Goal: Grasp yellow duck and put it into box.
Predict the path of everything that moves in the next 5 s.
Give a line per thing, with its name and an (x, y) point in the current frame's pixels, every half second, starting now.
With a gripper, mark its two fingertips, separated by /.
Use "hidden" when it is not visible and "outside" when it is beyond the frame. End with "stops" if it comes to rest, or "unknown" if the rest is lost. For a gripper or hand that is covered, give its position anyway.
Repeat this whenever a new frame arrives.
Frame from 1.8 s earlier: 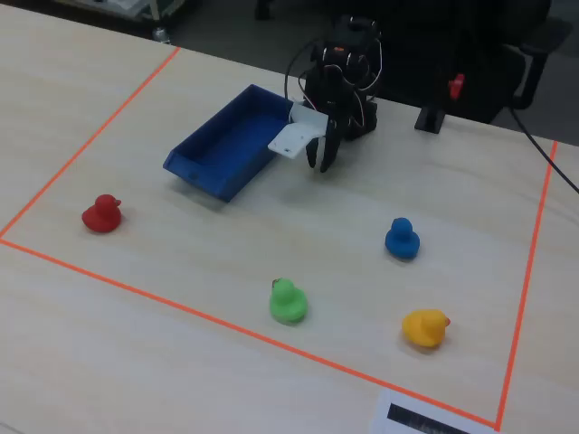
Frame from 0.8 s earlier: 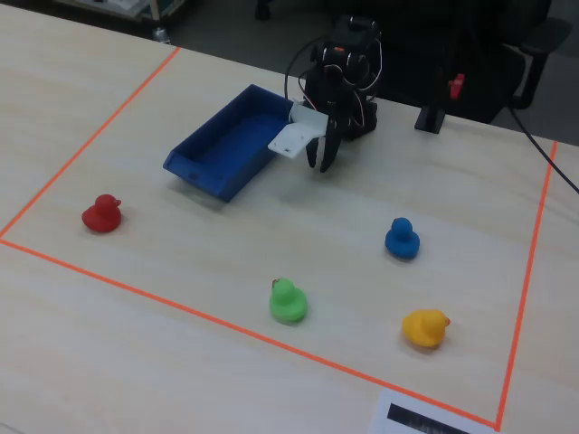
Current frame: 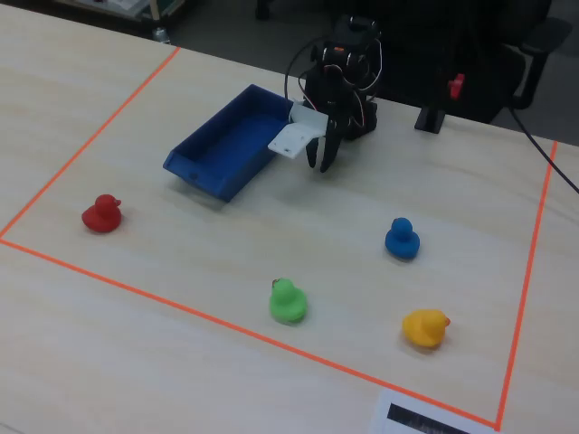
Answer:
gripper: (314, 170)/(319, 172) (314, 170)/(319, 172) (314, 170)/(319, 172) (314, 170)/(319, 172) (315, 169)/(315, 169) (314, 150)/(320, 151) (325, 150)/(360, 160) (382, 191)/(426, 198) (393, 225)/(439, 232) (400, 254)/(448, 257) (397, 267)/(447, 266)

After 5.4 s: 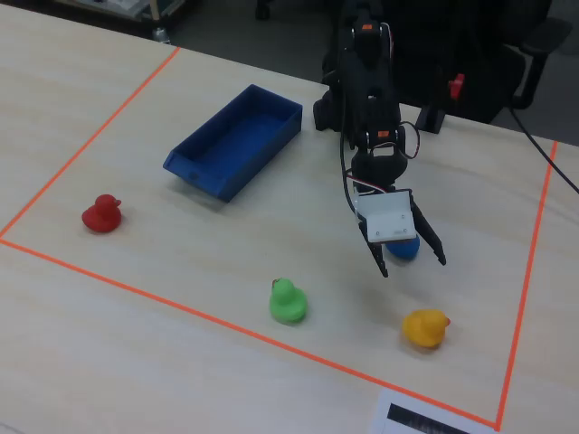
yellow rubber duck: (425, 328) (425, 328) (425, 328) (425, 328) (425, 328) (425, 328) (419, 329) (414, 330) (357, 269) (288, 194) (218, 118)
gripper: (389, 280)/(437, 276) (405, 275)/(455, 267) (427, 270)/(476, 260) (430, 302)/(479, 292) (433, 323)/(483, 313) (430, 337)/(479, 327) (425, 345)/(455, 339) (425, 343)/(430, 342) (414, 322)/(419, 321) (325, 221)/(331, 221) (191, 113)/(195, 115)

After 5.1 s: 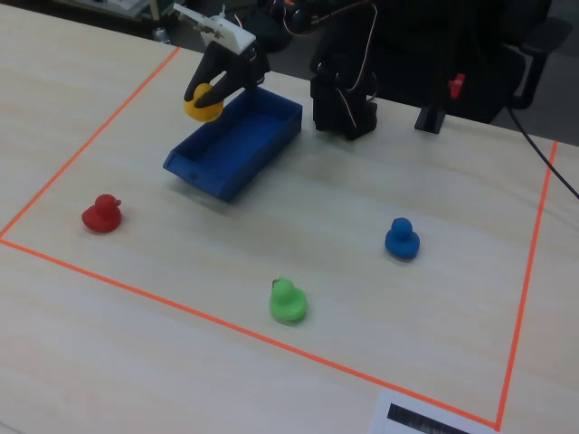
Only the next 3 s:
yellow rubber duck: (204, 103) (208, 119) (213, 135) (215, 145) (216, 153) stops
gripper: (186, 101)/(189, 103) (184, 117)/(186, 120) (193, 137)/(195, 140) (195, 141)/(203, 154) (229, 94)/(230, 94) (315, 137)/(315, 137) (310, 167)/(310, 167)

